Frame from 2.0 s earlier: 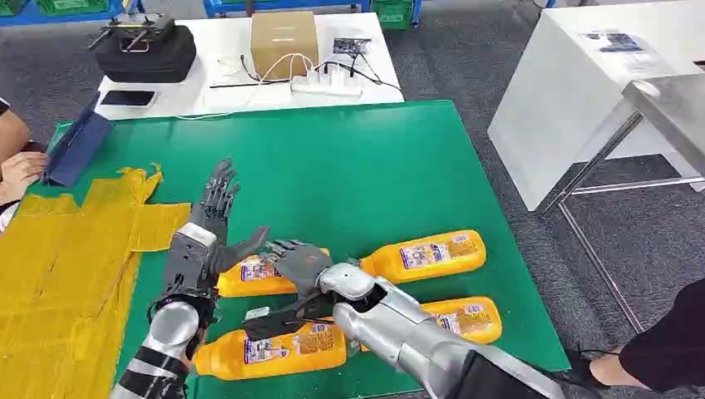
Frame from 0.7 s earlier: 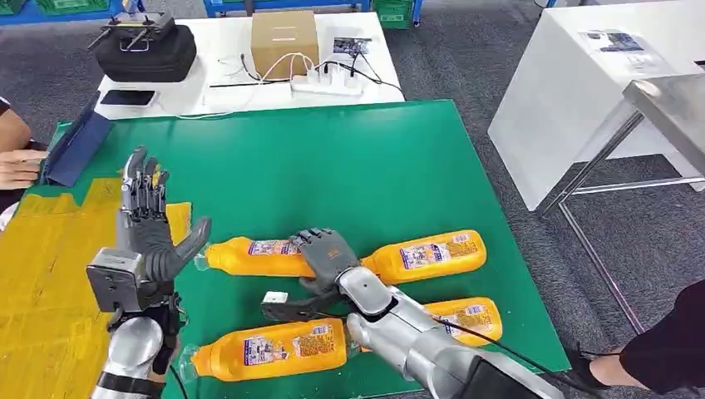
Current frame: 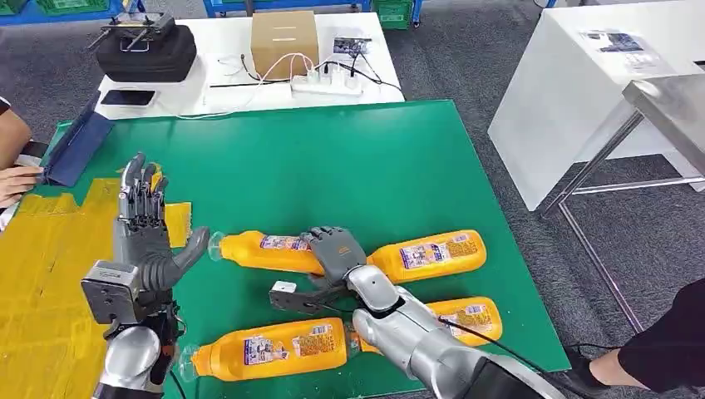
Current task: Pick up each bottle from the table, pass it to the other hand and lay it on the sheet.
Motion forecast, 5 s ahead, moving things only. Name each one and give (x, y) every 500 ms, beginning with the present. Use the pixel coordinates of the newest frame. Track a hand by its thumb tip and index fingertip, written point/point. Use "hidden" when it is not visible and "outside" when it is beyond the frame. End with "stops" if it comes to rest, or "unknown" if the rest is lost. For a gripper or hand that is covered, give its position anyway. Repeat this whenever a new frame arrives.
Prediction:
orange detergent bottle: (277, 252) (267, 188) (328, 158) (266, 194) (217, 224) (214, 227) (214, 227) (214, 227) (209, 217) (198, 196) (186, 194)
left robot hand: (204, 229)/(165, 177) (222, 241)/(187, 187) (241, 245)/(213, 190) (240, 255)/(244, 191) (239, 264)/(270, 193) (241, 264)/(270, 194) (241, 265)/(270, 194) (241, 265)/(270, 194) (232, 250)/(248, 189) (213, 221)/(200, 179) (204, 219)/(180, 180)
right robot hand: (310, 276)/(301, 234) (301, 234)/(311, 188) (348, 220)/(378, 179) (308, 250)/(326, 202) (276, 274)/(285, 221) (275, 274)/(282, 223) (274, 274)/(281, 224) (274, 274)/(281, 224) (289, 264)/(300, 217) (314, 248)/(335, 204) (294, 272)/(321, 209)
human hand: (31, 169)/(43, 171) (13, 166)/(23, 170) outside outside outside outside outside outside outside outside outside

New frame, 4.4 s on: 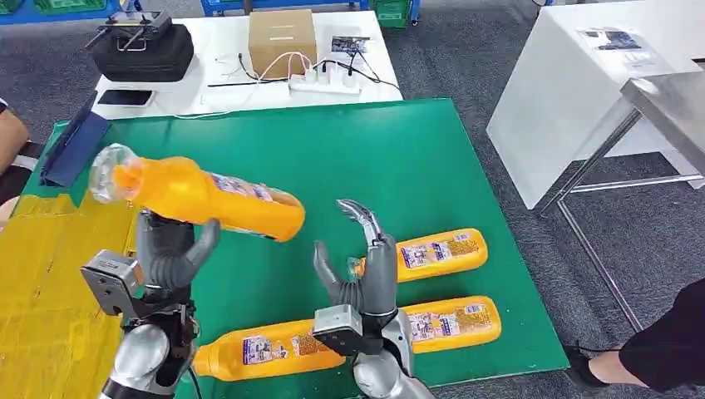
orange detergent bottle: (201, 196) (188, 194) (176, 193) (160, 200) (143, 213) (131, 227) (130, 227) (132, 225) (95, 139) (83, 80) (112, 83)
orange detergent bottle: (268, 351) (268, 351) (268, 351) (268, 351) (268, 351) (268, 351) (270, 343) (272, 338) (274, 333) (275, 330) (278, 328)
left robot hand: (215, 222)/(204, 179) (206, 220)/(184, 180) (197, 218)/(164, 181) (184, 223)/(161, 183) (167, 231)/(169, 184) (162, 242)/(163, 197) (169, 242)/(170, 198) (187, 238)/(183, 186) (199, 233)/(197, 173) (201, 237)/(199, 175) (202, 241)/(198, 179)
right robot hand: (318, 244)/(338, 203) (298, 267)/(324, 208) (278, 291)/(309, 214) (265, 323)/(282, 238) (257, 359)/(248, 276) (264, 359)/(250, 285) (267, 361)/(250, 291) (269, 364)/(250, 295) (273, 371)/(250, 303) (285, 365)/(258, 303) (292, 357)/(267, 298)
human hand: outside outside outside outside outside outside outside (106, 197)/(99, 226) (55, 139)/(87, 165) (70, 82)/(101, 104) (117, 82)/(132, 98)

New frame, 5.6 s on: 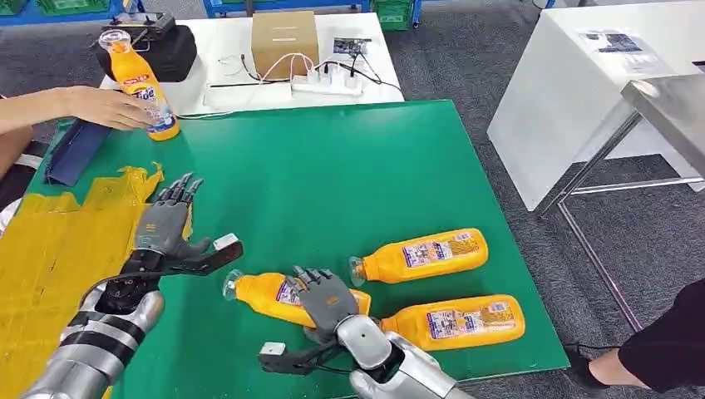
orange detergent bottle: (300, 299) (310, 277) (314, 260) (327, 235) (314, 226) (289, 220) (281, 206) (271, 210) (244, 224) stops
orange detergent bottle: (423, 257) (419, 250) (423, 247) (431, 248) stops
left robot hand: (209, 240)/(203, 179) (236, 228)/(222, 163) (245, 222)/(227, 151) (250, 227)/(233, 178) (251, 229)/(247, 185) (259, 237)/(267, 184) (268, 250)/(279, 190) (270, 250)/(283, 192) (272, 242)/(290, 189) (271, 241)/(283, 199) (272, 238)/(282, 200)
right robot hand: (305, 330)/(286, 279) (312, 306)/(301, 256) (317, 285)/(312, 239) (325, 272)/(337, 223) (313, 268)/(336, 214) (292, 263)/(316, 205) (285, 252)/(309, 193) (280, 256)/(299, 195) (263, 270)/(275, 205) (260, 268)/(271, 205) (257, 281)/(273, 203)
human hand: (139, 99)/(156, 110) (24, 117)/(31, 132) outside outside outside outside outside outside outside outside outside

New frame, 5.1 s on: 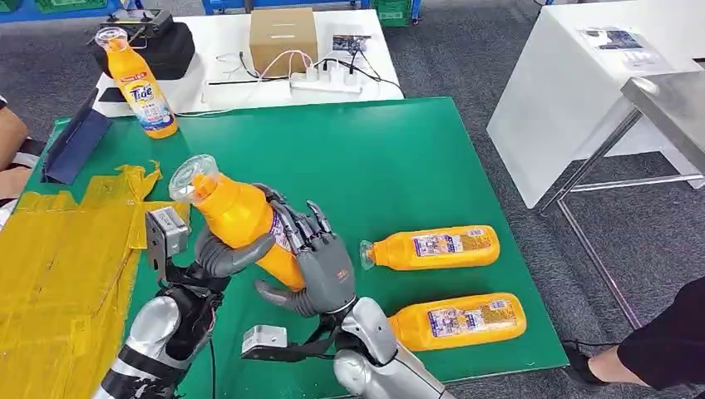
orange detergent bottle: (245, 223) (228, 201) (175, 190) (136, 221) (134, 227) (130, 231) (101, 203) (41, 94) (120, 107) (156, 108) (156, 106)
orange detergent bottle: (434, 248) (434, 248) (434, 248) (434, 248) (438, 248) (452, 246) (451, 244) (452, 236) (449, 231) (427, 221) (397, 195)
orange detergent bottle: (449, 321) (449, 321) (449, 321) (449, 321) (451, 327) (458, 339) (458, 333) (465, 327) (456, 333) (435, 339) (414, 345)
left robot hand: (272, 237)/(282, 199) (260, 205)/(252, 176) (215, 209)/(200, 159) (180, 234)/(170, 189) (176, 235)/(167, 187) (201, 209)/(189, 162) (227, 201)/(207, 149) (258, 210)/(229, 140) (276, 215)/(247, 136) (277, 224)/(250, 148) (275, 233)/(262, 171)
right robot hand: (257, 284)/(273, 203) (253, 290)/(271, 208) (296, 275)/(321, 194) (377, 268)/(383, 206) (433, 289)/(427, 227) (464, 286)/(467, 227) (467, 266)/(475, 211) (469, 258)/(489, 215) (468, 255)/(488, 215) (451, 250)/(471, 208) (433, 236)/(450, 187)
human hand: outside outside outside outside outside outside (69, 203)/(88, 226) (23, 130)/(78, 131) (104, 99)/(139, 108) (119, 98)/(138, 107) (63, 112)/(73, 123)

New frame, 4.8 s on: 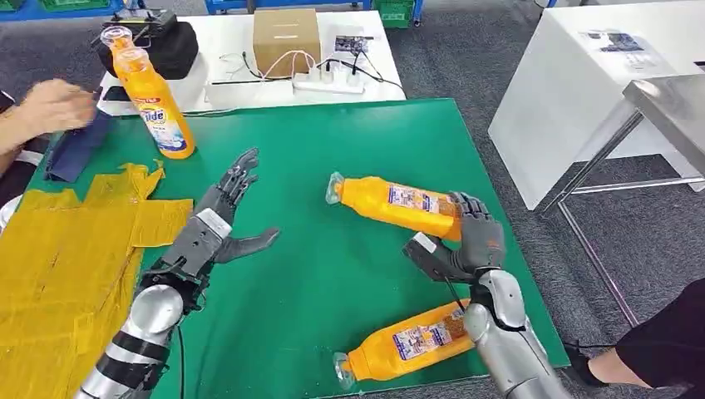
orange detergent bottle: (401, 206) (392, 177) (281, 187) (242, 202) (233, 198) (221, 195) (196, 197) (175, 207) (155, 218) (152, 225) (151, 225)
orange detergent bottle: (414, 345) (414, 345) (414, 345) (414, 345) (414, 345) (414, 345) (414, 345) (428, 342) (446, 339) (455, 325) (461, 320)
left robot hand: (278, 230)/(258, 161) (272, 237)/(269, 186) (279, 246)/(269, 198) (289, 233)/(267, 165) (278, 226)/(262, 173) (262, 220)/(251, 177) (230, 215)/(218, 168) (205, 222)/(192, 177) (181, 232)/(168, 190) (171, 239)/(158, 196) (173, 239)/(158, 193)
right robot hand: (433, 239)/(452, 195) (434, 230)/(448, 174) (327, 228)/(345, 172) (289, 252)/(289, 193) (281, 255)/(285, 196) (278, 272)/(281, 209) (291, 344)/(274, 265) (335, 368)/(312, 293) (386, 380)/(360, 314) (416, 364)/(397, 298) (439, 355)/(423, 288)
human hand: (84, 93)/(94, 105) (33, 141)/(42, 150) (26, 162)/(35, 165) outside outside outside outside outside outside (24, 157)/(35, 163) outside

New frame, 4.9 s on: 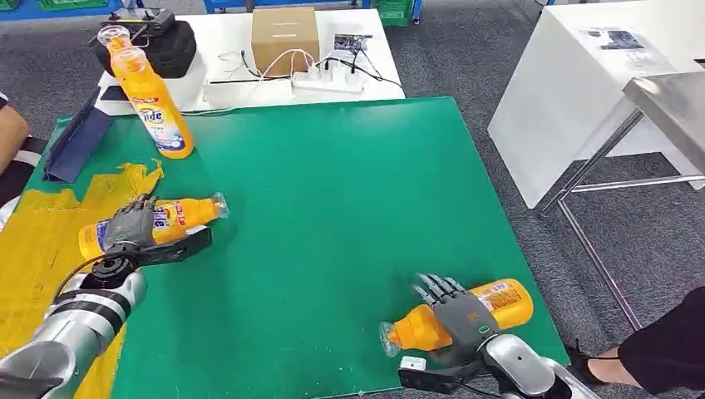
orange detergent bottle: (151, 225) (152, 225) (110, 227) (76, 195) (105, 152) (141, 132) stops
orange detergent bottle: (459, 317) (466, 328) (475, 332) (464, 317) (444, 258) (436, 198) (360, 194) (295, 206) (277, 218) (265, 226) (256, 206)
left robot hand: (170, 240)/(155, 195) (186, 232)/(169, 186) (201, 227)/(183, 176) (217, 223)/(199, 167) (237, 220)/(221, 169) (262, 234)/(248, 177) (297, 267)/(278, 201) (309, 278)/(290, 215) (304, 270)/(291, 209) (302, 260)/(296, 202) (282, 236)/(266, 179)
right robot hand: (431, 354)/(414, 287) (474, 358)/(458, 293) (497, 357)/(485, 297) (486, 345)/(483, 290) (456, 296)/(473, 244) (427, 240)/(471, 196) (351, 242)/(397, 198) (292, 260)/(333, 214) (280, 272)/(314, 218) (278, 282)/(300, 215) (296, 283)/(328, 211)
human hand: outside (94, 202)/(108, 219) (69, 203)/(86, 230) (57, 174)/(88, 199) (88, 137)/(122, 153) (120, 126)/(149, 139) (82, 121)/(99, 136) (38, 131)/(48, 142) (26, 148)/(36, 155) (24, 155)/(35, 161) (24, 155)/(35, 161)

